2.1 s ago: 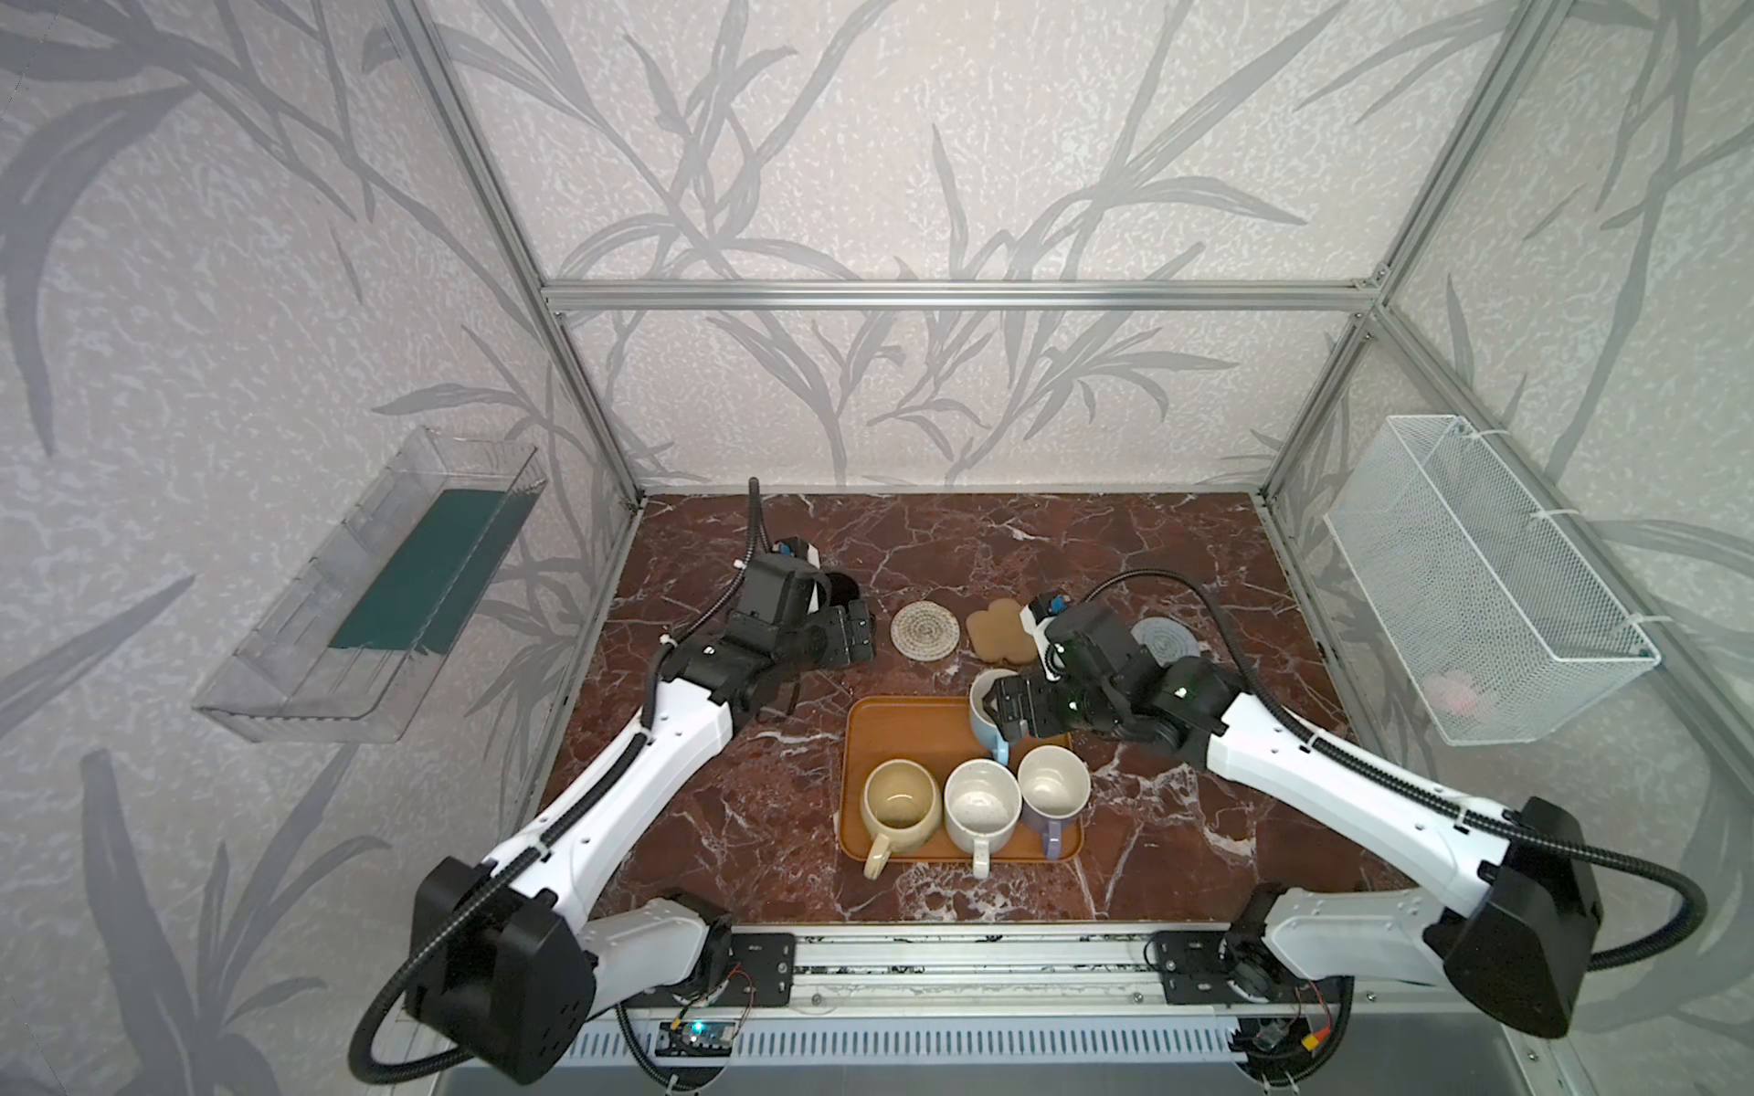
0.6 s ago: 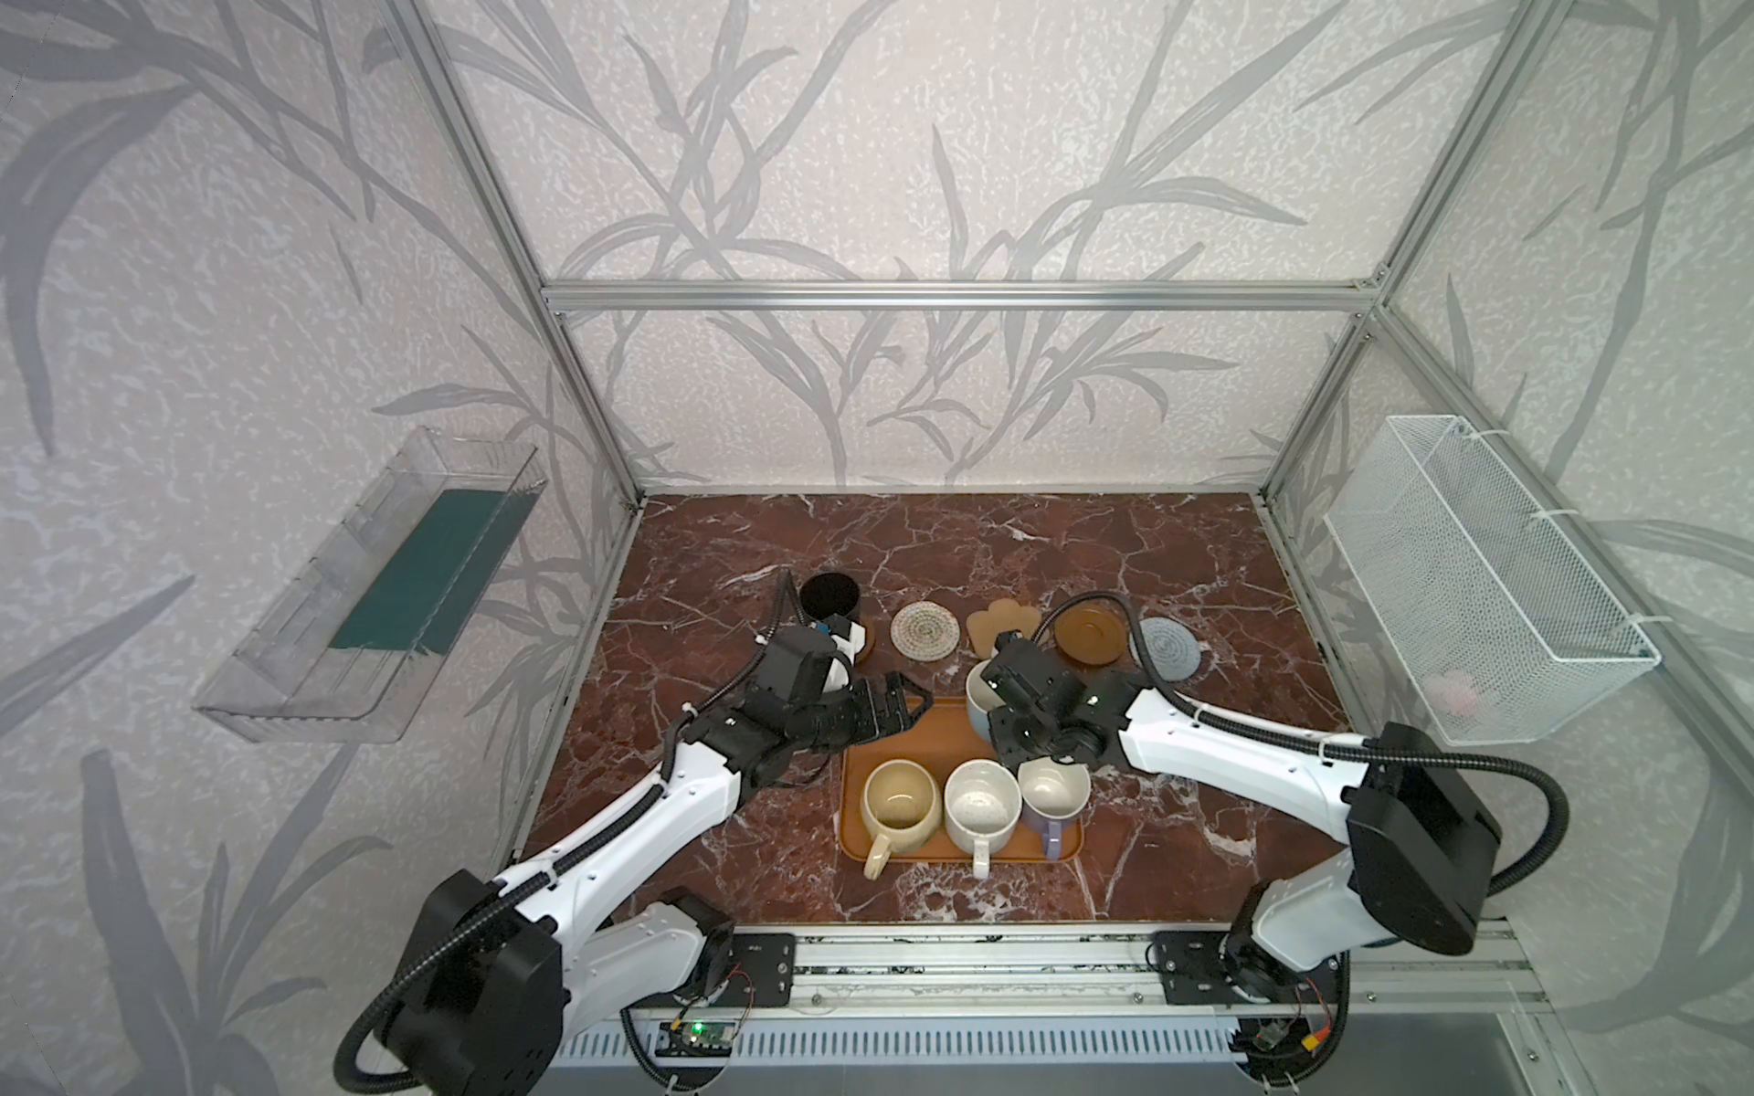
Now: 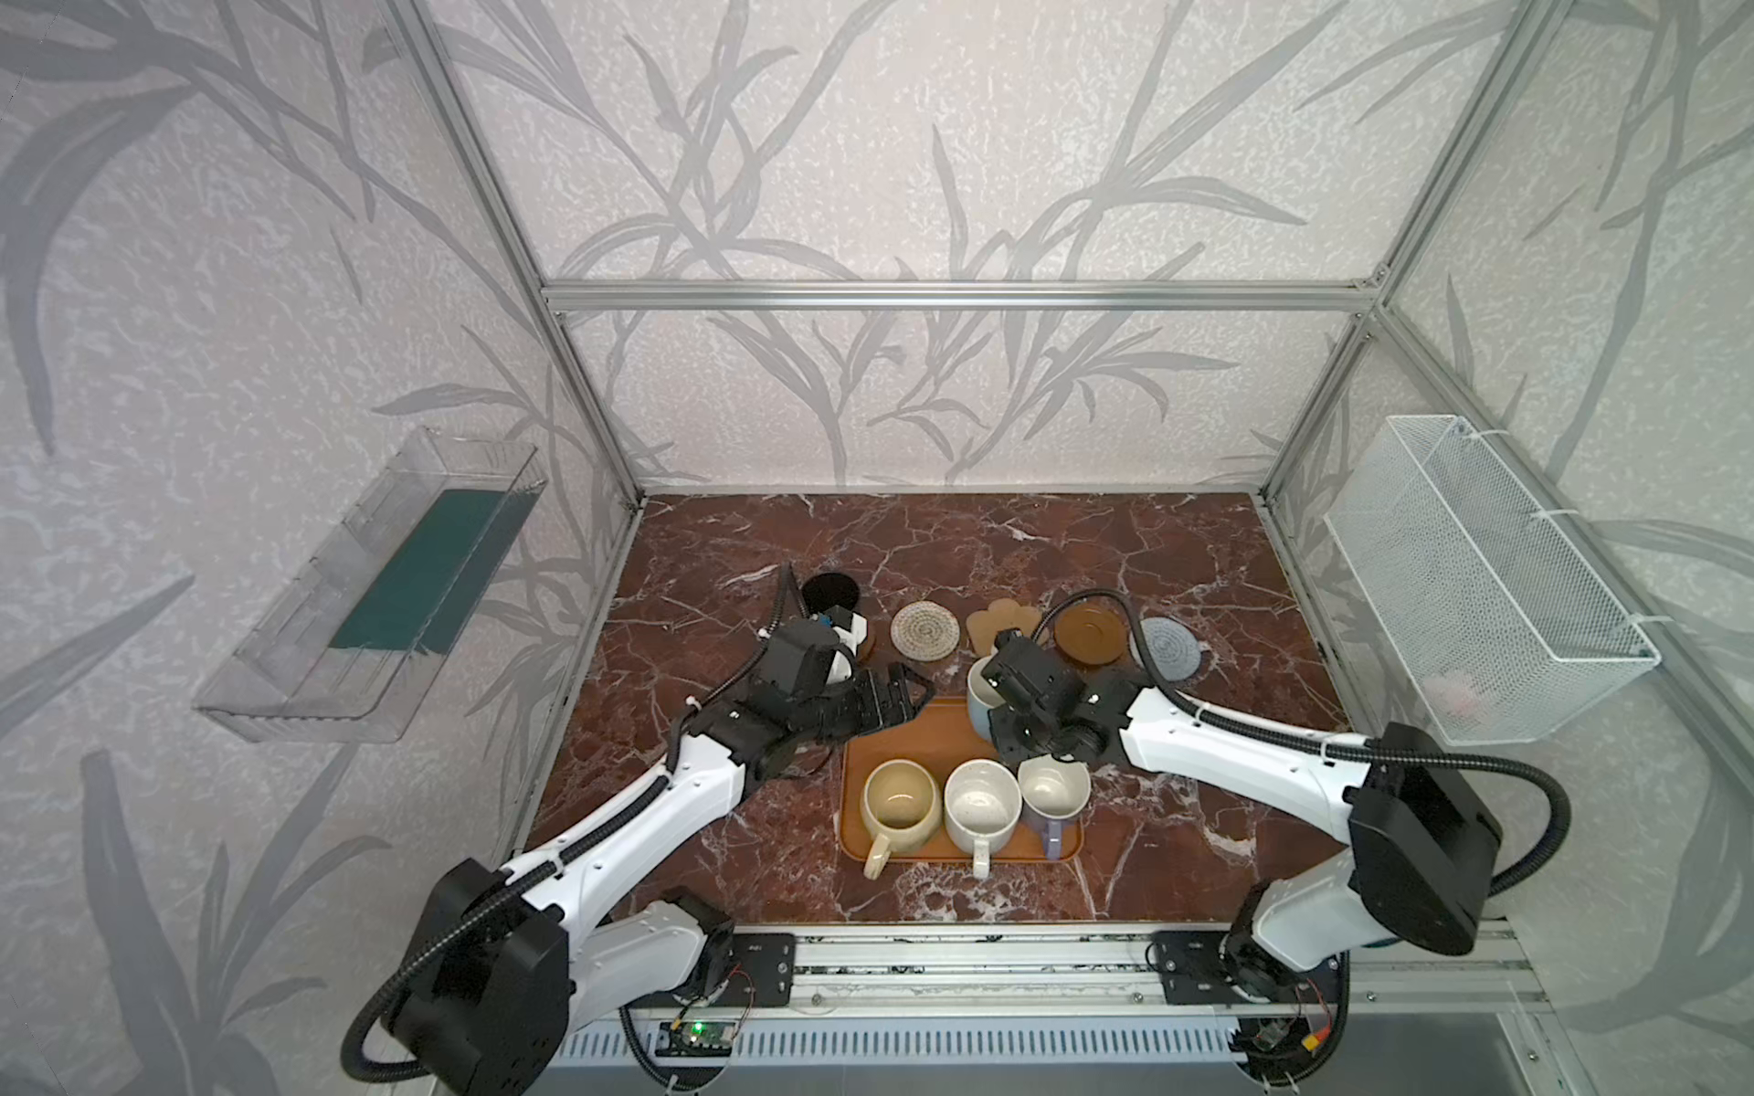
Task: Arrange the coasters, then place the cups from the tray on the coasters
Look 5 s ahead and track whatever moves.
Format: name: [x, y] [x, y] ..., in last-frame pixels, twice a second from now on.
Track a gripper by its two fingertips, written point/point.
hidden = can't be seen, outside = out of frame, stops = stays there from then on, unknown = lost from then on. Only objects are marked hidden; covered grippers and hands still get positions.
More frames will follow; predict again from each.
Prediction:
light blue mug: [995, 699] [992, 674] [962, 625] [937, 619] stops
robot's left gripper: [884, 709]/[934, 691] [891, 684]/[935, 660] [871, 665]/[918, 637] [843, 656]/[884, 621] [839, 671]/[881, 637] [832, 677]/[876, 643] [809, 720]/[875, 702] [843, 802]/[918, 821] [866, 841]/[920, 861] [858, 848]/[895, 861] [875, 847]/[890, 852]
robot's right gripper: [1004, 728]/[1015, 726] [1004, 708]/[1014, 705] [970, 659]/[980, 656] [938, 635]/[948, 635] [927, 632]/[937, 632] [919, 633]/[941, 633] [912, 635]/[978, 632] [982, 693]/[1052, 685] [1023, 726]/[1089, 715] [1028, 750]/[1091, 740] [1034, 753]/[1094, 742]

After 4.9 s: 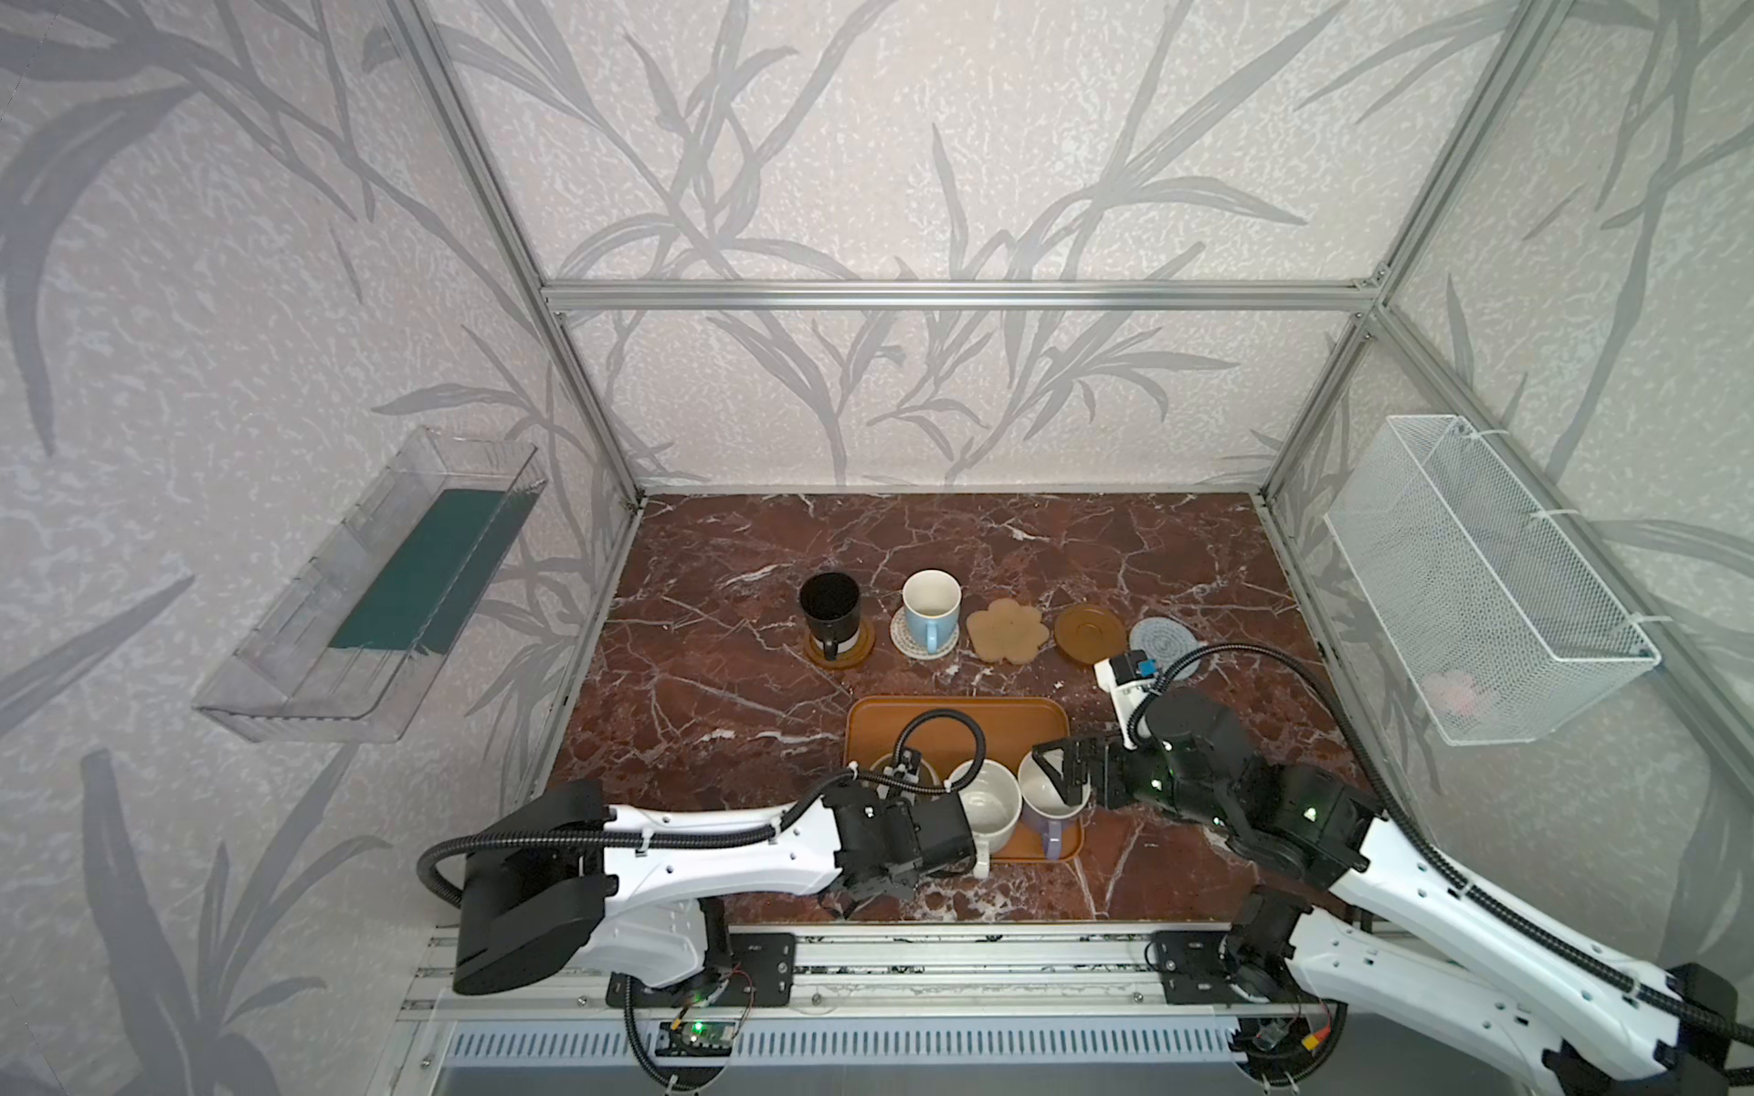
beige mug: [899, 803] [891, 789] [907, 718] hidden hidden hidden hidden hidden hidden hidden [1014, 622]
robot's left gripper: [870, 847]/[891, 854] [866, 841]/[878, 845] [891, 770]/[904, 774] [938, 696]/[952, 699] [984, 653]/[997, 654] [1004, 650]/[1015, 651] [1010, 646]/[1021, 647] [1009, 653]/[1020, 653] [1004, 654]/[1022, 654] [1000, 651]/[1032, 652] [1009, 651]/[1042, 649]
robot's right gripper: [1035, 752]/[1094, 741] [1033, 756]/[1093, 742] [1028, 749]/[1085, 733] [1042, 703]/[1102, 695] [1080, 658]/[1138, 667] [1092, 664]/[1150, 675] [1100, 668]/[1156, 682] [1100, 674]/[1156, 686] stops

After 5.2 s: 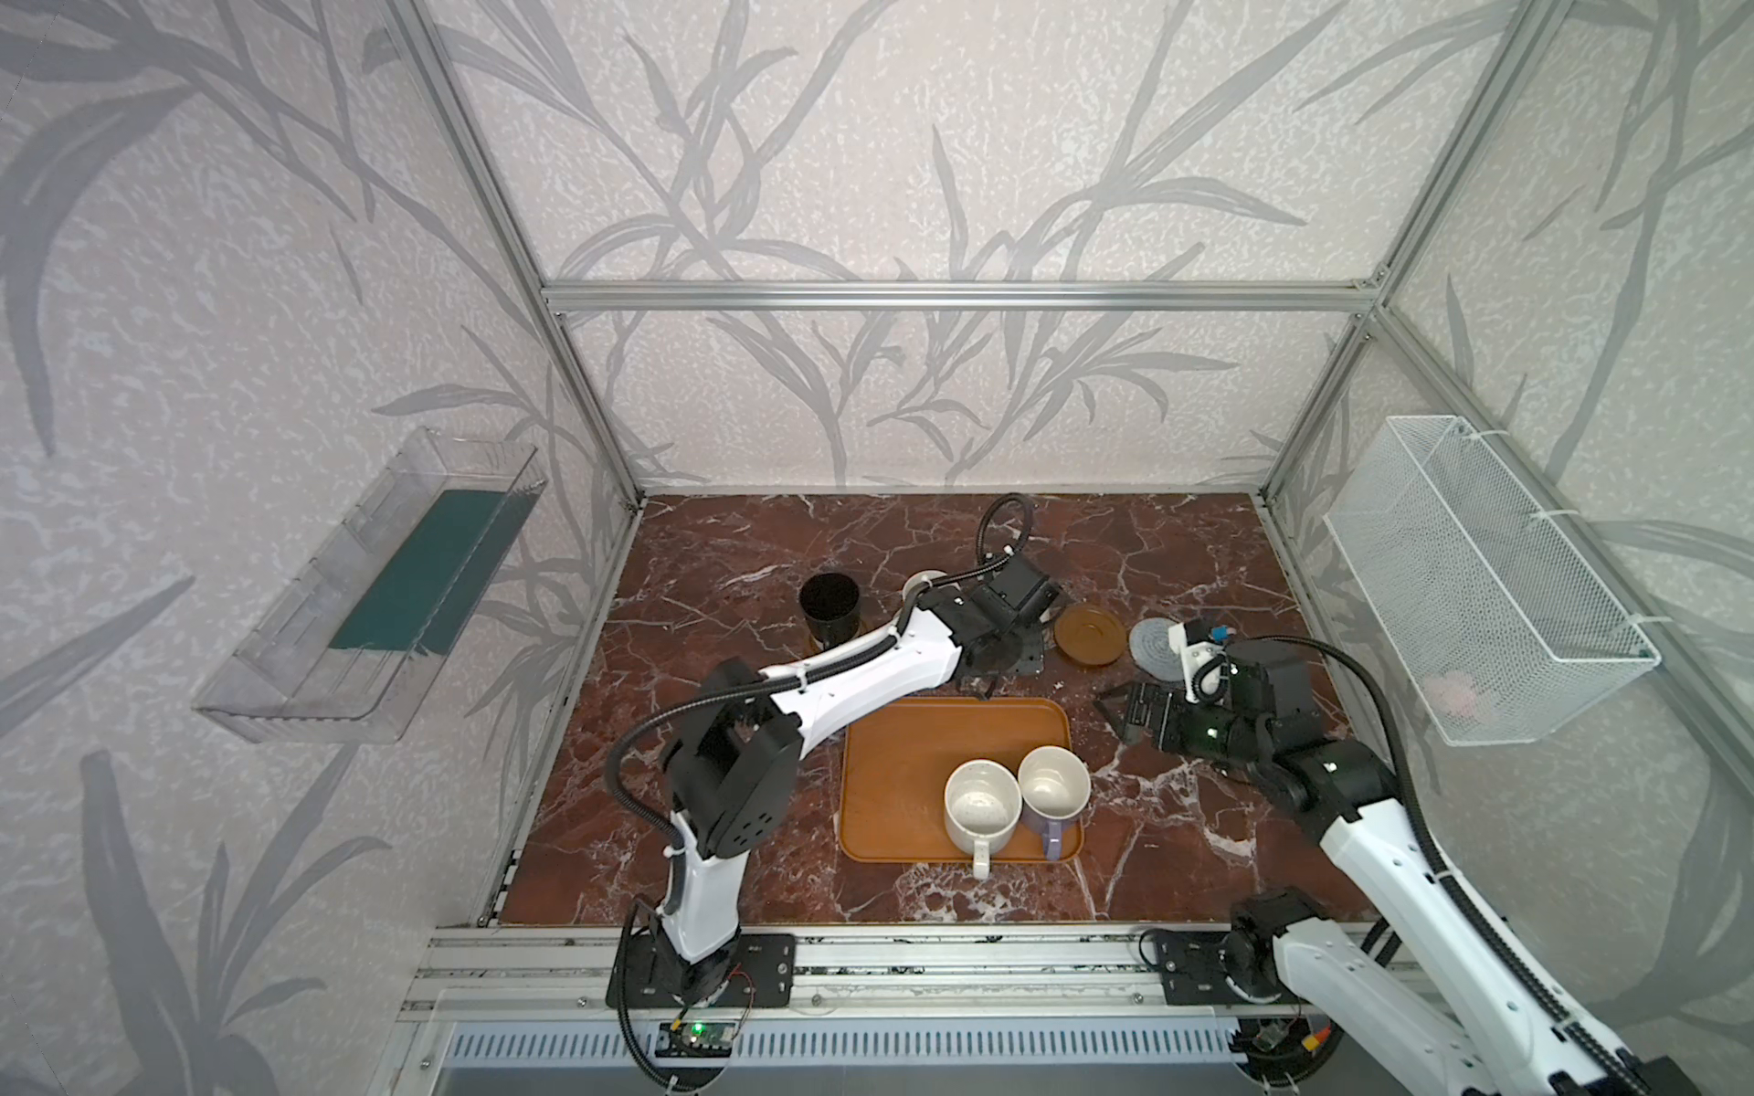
white mug: [981, 808] [981, 808] [981, 808] [981, 807] [978, 802] [972, 799] [966, 796] [962, 781] [1000, 718] [1044, 677] [1083, 650]
robot's left gripper: [998, 653]/[1032, 651] [939, 643]/[1012, 641] [862, 731]/[934, 733] [832, 769]/[904, 769] [832, 775]/[904, 770] [847, 777]/[913, 768] [861, 779]/[923, 766] [875, 757]/[921, 730] [883, 734]/[924, 708] [918, 705]/[968, 683] [957, 655]/[1013, 639]
robot's right gripper: [1094, 701]/[1148, 712] [1044, 807]/[1103, 786] [977, 877]/[1037, 845] [965, 869]/[1007, 850] [972, 850]/[998, 840] [981, 841]/[997, 834] [980, 838]/[994, 831] [978, 826]/[991, 819] [1007, 760]/[1021, 754] [1064, 715]/[1078, 711] [1088, 690]/[1103, 689]

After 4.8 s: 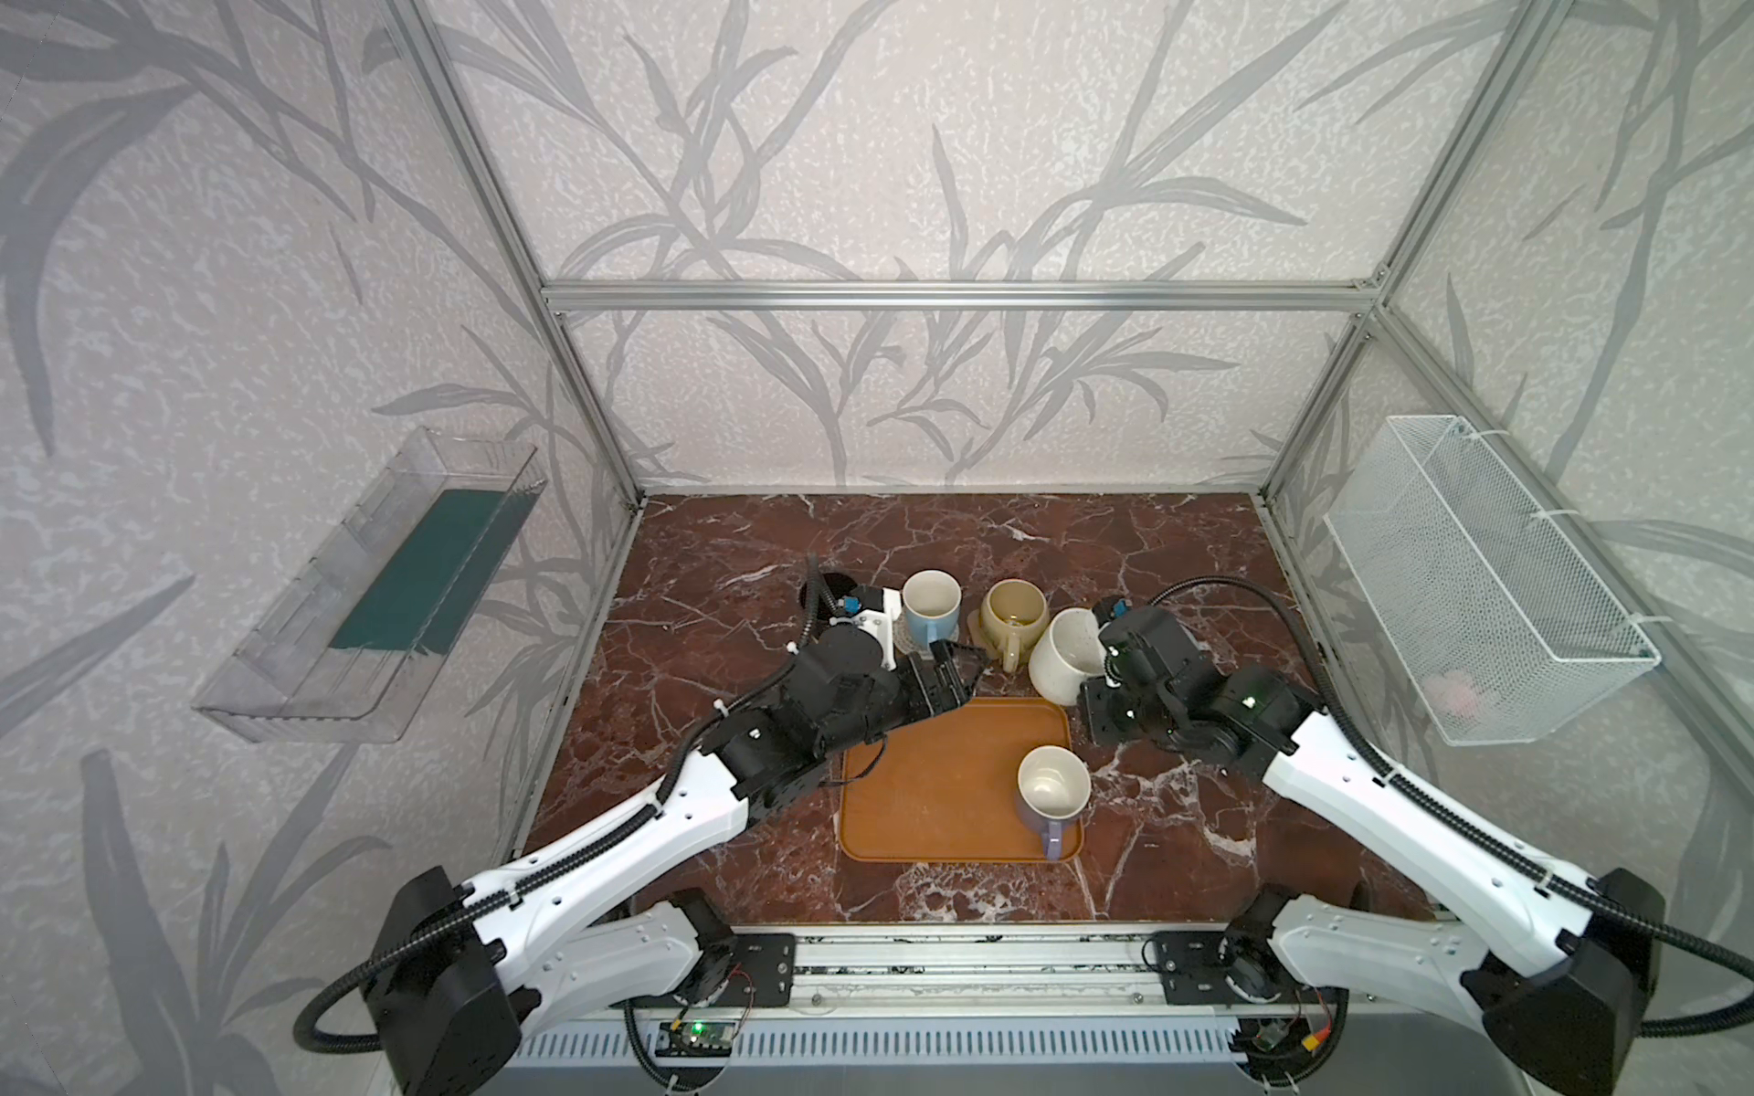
white mug: [1072, 658] [1096, 638] [1097, 627] stops
robot's left gripper: [933, 676]/[987, 657] [989, 631]/[1049, 620] [1004, 615]/[1065, 604] [1009, 618]/[1067, 604] [1019, 615]/[1075, 598] [1017, 622]/[1071, 605] [1011, 627]/[1065, 610] [994, 614]/[1047, 600] [973, 647]/[1023, 637] [926, 675]/[981, 667] [914, 726]/[970, 717]
robot's right gripper: [1079, 702]/[1094, 699] [1107, 679]/[1122, 679] [1113, 655]/[1127, 656] [1103, 637]/[1116, 637] [1096, 639]/[1109, 640] [1093, 641]/[1106, 642] [1087, 653]/[1110, 655] [1090, 639]/[1160, 647] [1119, 689]/[1190, 688] [1080, 781]/[1145, 770] [1050, 826]/[1116, 804]

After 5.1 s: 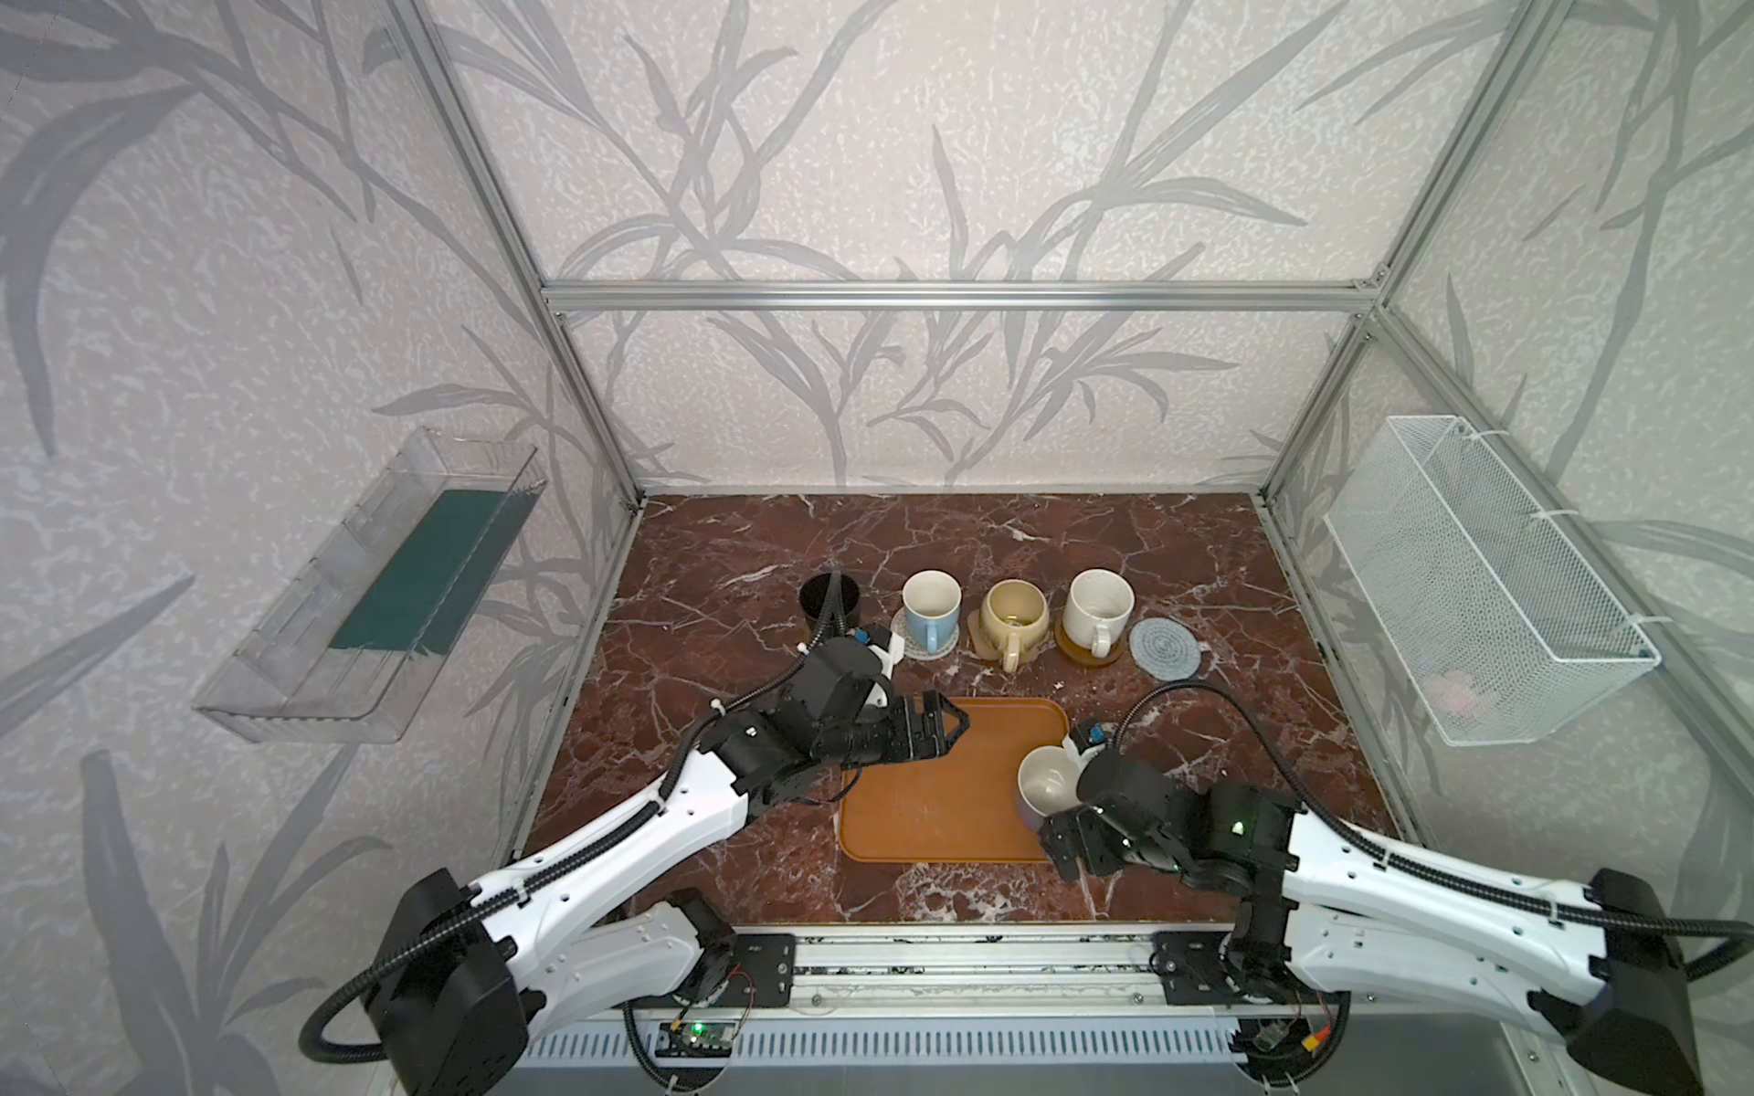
lavender mug: [1052, 792] [1052, 792] [1052, 789] [1052, 786] [1057, 782] [1061, 768] [1107, 718] [1155, 675] [1170, 643] stops
robot's left gripper: [911, 732]/[967, 722] [917, 741]/[972, 729] [925, 744]/[980, 733] [938, 751]/[993, 740] [950, 749]/[1004, 739] [953, 731]/[1006, 717] [1000, 703]/[1059, 697] [1048, 660]/[1113, 655] [1052, 628]/[1115, 621] [1066, 613]/[1130, 606] [1066, 613]/[1130, 605]
robot's right gripper: [1042, 837]/[1109, 812] [1028, 846]/[1093, 821] [1043, 841]/[1078, 828] [1056, 831]/[1072, 826] [1065, 829]/[1077, 825] [1067, 813]/[1079, 808] [1109, 758]/[1122, 755] [1162, 717]/[1175, 718] [1179, 666]/[1191, 668] [1171, 654]/[1183, 655] [1169, 656]/[1181, 657]

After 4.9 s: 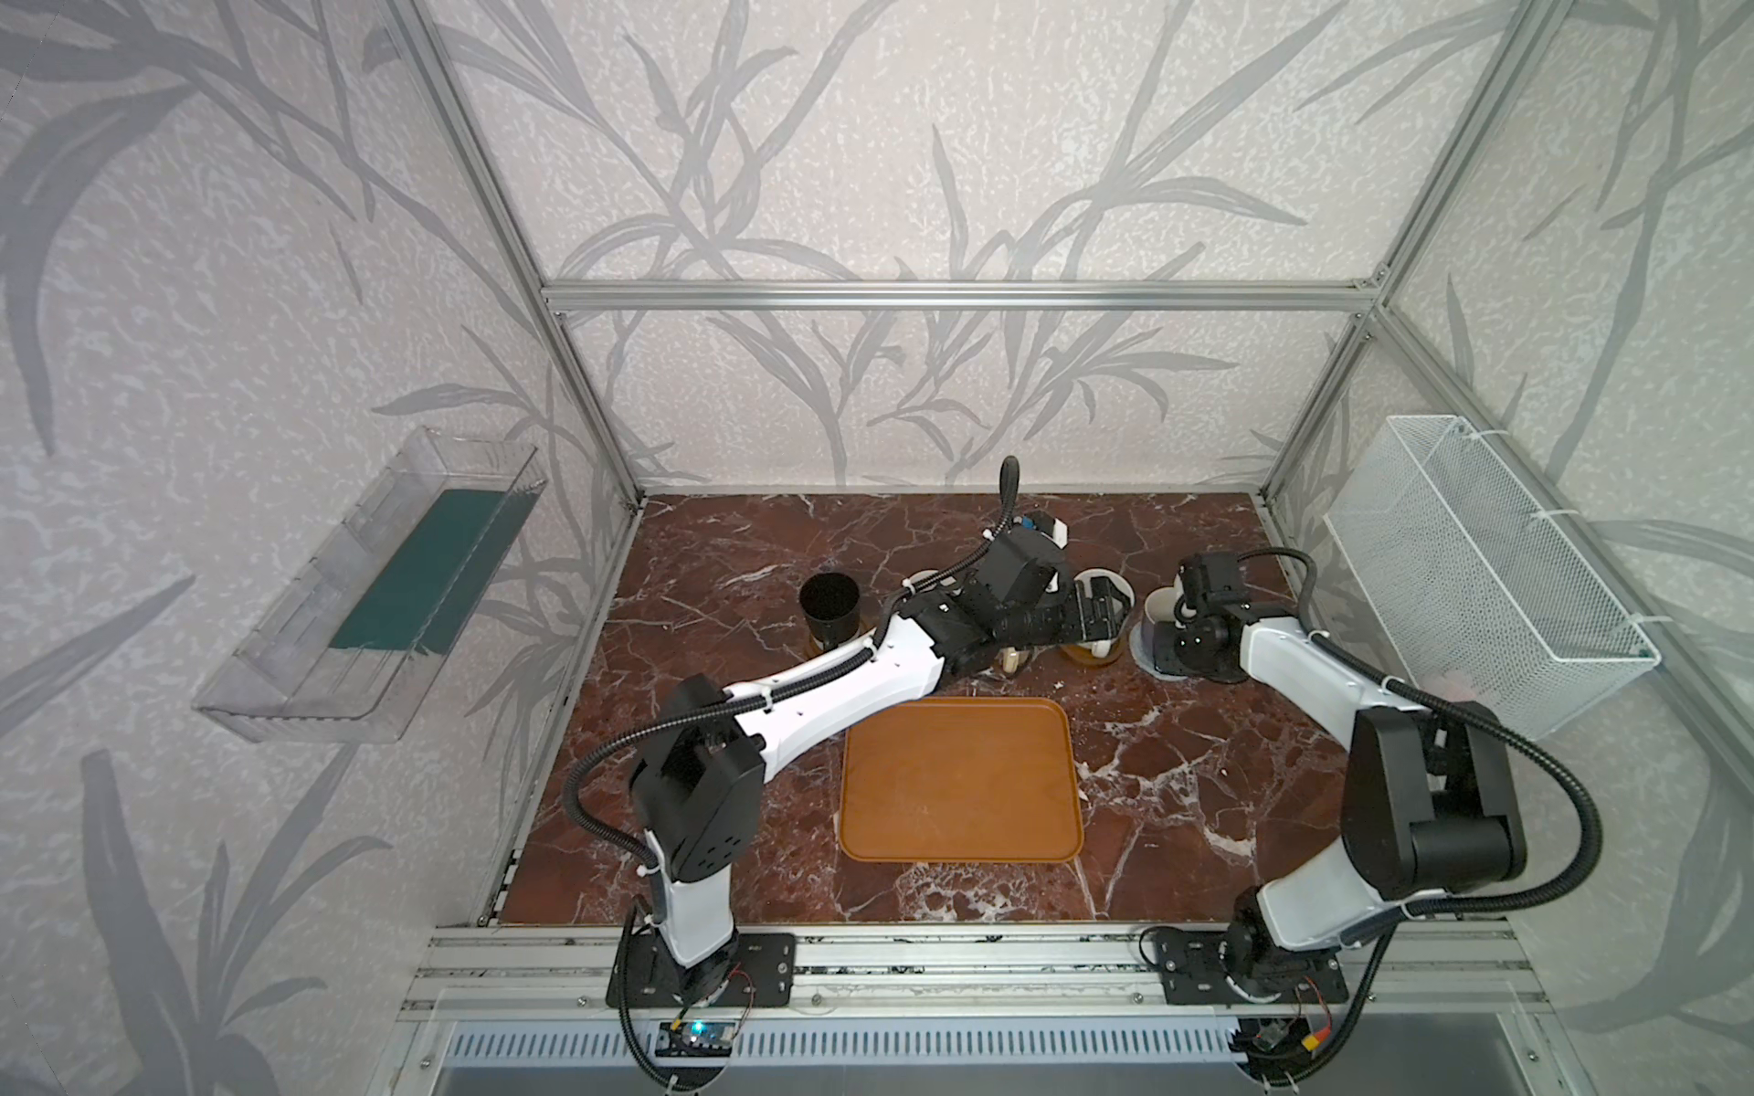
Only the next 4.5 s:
robot's left gripper: [1066, 613]/[1129, 605] [1069, 616]/[1131, 607] [1067, 623]/[1128, 613] [1028, 624]/[1094, 617] [845, 644]/[915, 640] [707, 663]/[782, 655] [686, 661]/[756, 652] [684, 651]/[752, 640] stops
robot's right gripper: [1170, 656]/[1182, 657] [1171, 658]/[1182, 659] [1169, 667]/[1195, 669] [1170, 629]/[1246, 641] [1166, 687]/[1240, 699] [1164, 686]/[1235, 694] [1150, 665]/[1219, 667] [1153, 646]/[1222, 648] [1146, 640]/[1215, 640] [1136, 642]/[1204, 641]

